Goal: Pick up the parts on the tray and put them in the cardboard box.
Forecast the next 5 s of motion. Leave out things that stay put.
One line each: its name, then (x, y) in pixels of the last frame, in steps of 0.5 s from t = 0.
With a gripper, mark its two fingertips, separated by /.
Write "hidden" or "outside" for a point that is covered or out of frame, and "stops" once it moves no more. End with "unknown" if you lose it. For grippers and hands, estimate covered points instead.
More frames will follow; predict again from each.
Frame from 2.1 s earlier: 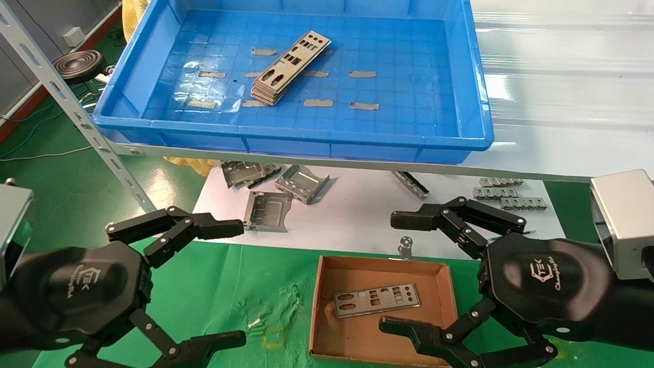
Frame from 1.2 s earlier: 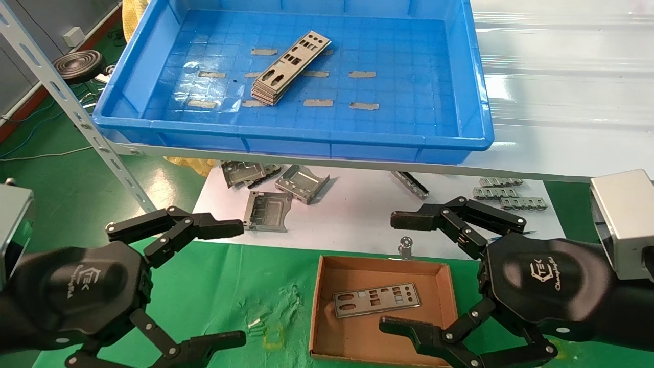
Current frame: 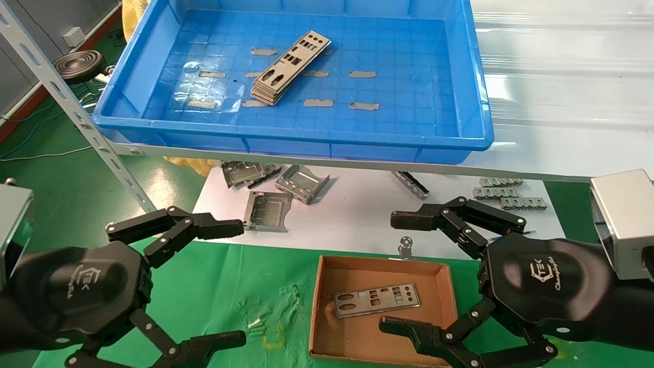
robot's left gripper: (237, 328)/(236, 239) (237, 328)/(236, 239) (237, 328)/(236, 239) (237, 328)/(236, 239) (237, 328)/(236, 239) (240, 316)/(237, 229) (277, 177)/(259, 121) (309, 94)/(284, 57) (307, 75)/(279, 45) (307, 67)/(277, 39) (311, 65)/(280, 40)
robot's right gripper: (386, 328)/(390, 223) (386, 328)/(390, 223) (385, 326)/(389, 224) (377, 312)/(381, 232) (369, 287)/(372, 250) (368, 272)/(368, 264) (368, 270)/(368, 265) (368, 270)/(368, 265) (368, 270)/(368, 265) (368, 278)/(369, 258) (372, 301)/(376, 240)

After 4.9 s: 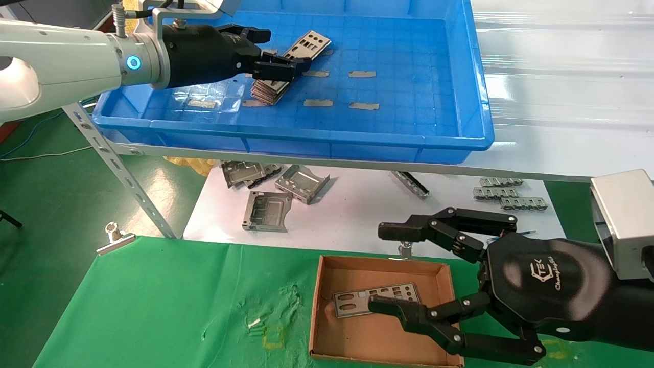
metal I/O shield plate: (292, 60) (292, 60) (290, 48) (287, 35) (292, 47) (308, 97) (324, 146) (342, 198) (360, 251) (374, 295) (375, 299)
metal I/O shield plate: (290, 68) (290, 68) (288, 67) (286, 65) (287, 65) (293, 66) (299, 68) (302, 76) (302, 90) (302, 100) (302, 100)
robot's left gripper: (310, 65)/(280, 39) (313, 65)/(285, 41) (310, 59)/(291, 43) (301, 44)/(290, 35) (306, 10)/outside (320, 33)/(310, 21) (322, 131)/(318, 113) (331, 168)/(329, 147) (354, 254)/(355, 232) (380, 306)/(381, 287) (387, 317)/(387, 299)
robot's right gripper: (371, 296)/(374, 243) (381, 319)/(385, 228) (386, 328)/(390, 223) stops

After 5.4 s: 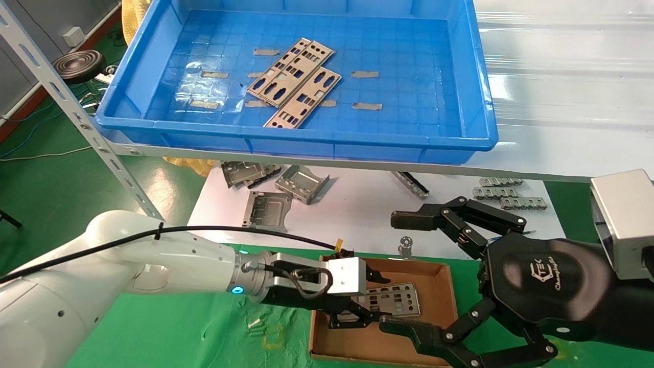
robot's left gripper: (390, 312)/(390, 291) (396, 313)/(392, 275) (390, 313)/(383, 260) (375, 305)/(366, 248) (340, 293)/(331, 233) (294, 293)/(288, 225) (248, 318)/(246, 234) (231, 335)/(232, 243) (235, 330)/(235, 241) stops

